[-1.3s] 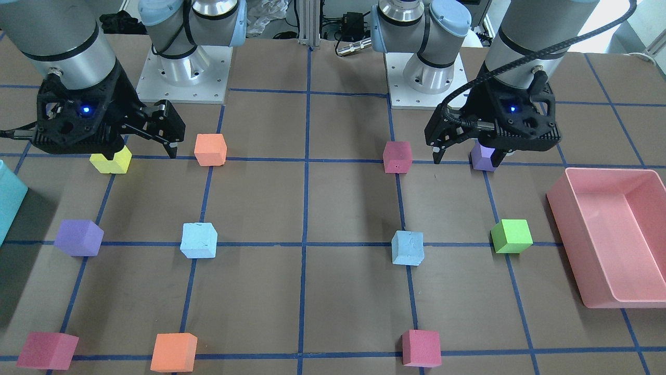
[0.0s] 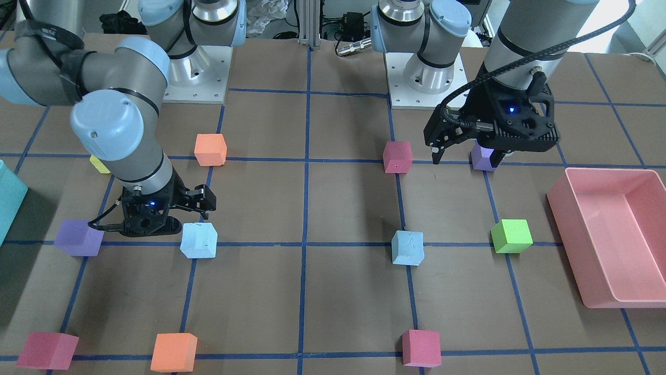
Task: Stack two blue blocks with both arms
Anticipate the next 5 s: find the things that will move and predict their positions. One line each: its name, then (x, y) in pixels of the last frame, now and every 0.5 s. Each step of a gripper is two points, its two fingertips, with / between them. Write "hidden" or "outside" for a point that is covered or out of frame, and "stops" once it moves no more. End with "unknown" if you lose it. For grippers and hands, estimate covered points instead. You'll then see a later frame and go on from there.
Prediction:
light blue block: (199, 241) (205, 242) (211, 243) (289, 213) (298, 202) (307, 193) stops
light blue block: (408, 248) (408, 248) (408, 248) (408, 248) (408, 248) (407, 247) (391, 240) (375, 233) (357, 223) (325, 197) (308, 181)
robot's left gripper: (488, 163)/(436, 160) (480, 165)/(430, 163) (469, 179)/(422, 176) (453, 217)/(411, 213) (442, 237)/(403, 234) (436, 244)/(398, 241) (426, 244)/(392, 241) (413, 242)/(393, 241) (364, 213)/(345, 212) (322, 177)/(302, 176) (318, 174)/(299, 173)
robot's right gripper: (210, 221)/(168, 225) (217, 236)/(179, 239) (226, 239)/(202, 241) (302, 209)/(280, 210) (319, 192)/(297, 193) (321, 189)/(284, 190) (279, 167)/(232, 167) (179, 150)/(121, 149) (162, 141)/(102, 139) stops

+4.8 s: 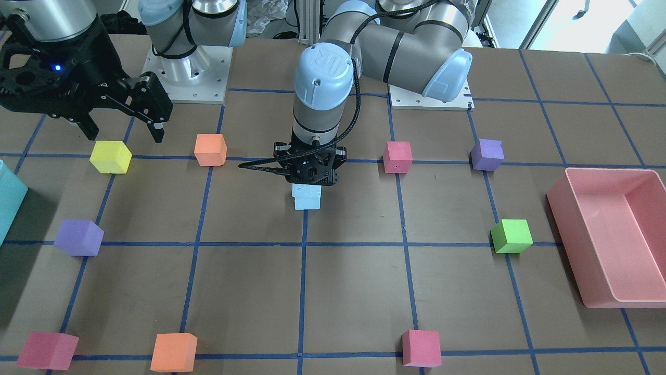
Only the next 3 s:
robot's left gripper: (317, 174)/(297, 173) (318, 174)/(300, 173) (318, 177)/(300, 176) (321, 179)/(296, 177) (332, 176)/(292, 173) (429, 173)/(382, 166) (509, 155)/(456, 152)

